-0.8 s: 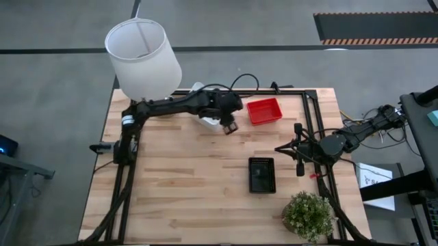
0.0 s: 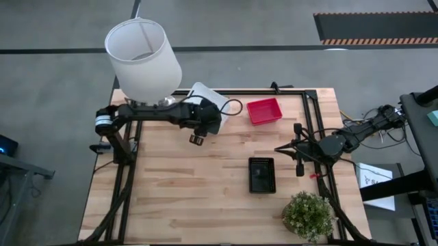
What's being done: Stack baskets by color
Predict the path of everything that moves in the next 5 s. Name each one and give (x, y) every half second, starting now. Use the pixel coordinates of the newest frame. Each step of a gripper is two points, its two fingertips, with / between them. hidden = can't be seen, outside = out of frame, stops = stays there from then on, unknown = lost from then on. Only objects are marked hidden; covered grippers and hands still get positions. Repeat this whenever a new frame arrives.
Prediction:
robot's left gripper: (210, 120)/(208, 127) (212, 119)/(210, 124) (212, 122)/(211, 122) (211, 121)/(211, 121) (213, 124)/(212, 124) (215, 124)/(215, 127) (214, 138)/(214, 143) (198, 146)/(198, 147) (182, 143)/(182, 143) (176, 141)/(176, 141) (173, 141)/(173, 141)
robot's right gripper: (276, 150)/(276, 150) (276, 150)/(276, 150) (276, 150)/(276, 150) (276, 150)/(276, 150) (276, 150)/(276, 150) (276, 150)/(276, 150) (275, 152)/(275, 152) (273, 147)/(273, 147) (271, 130)/(271, 130) (278, 129)/(278, 129) (281, 133)/(281, 133)

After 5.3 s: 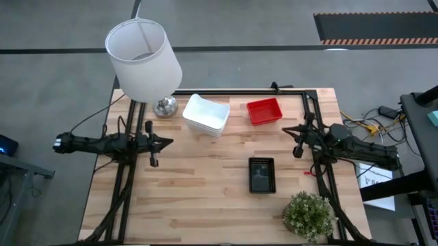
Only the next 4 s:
robot's right gripper: (282, 130)/(282, 130) (279, 145)/(279, 145) stops

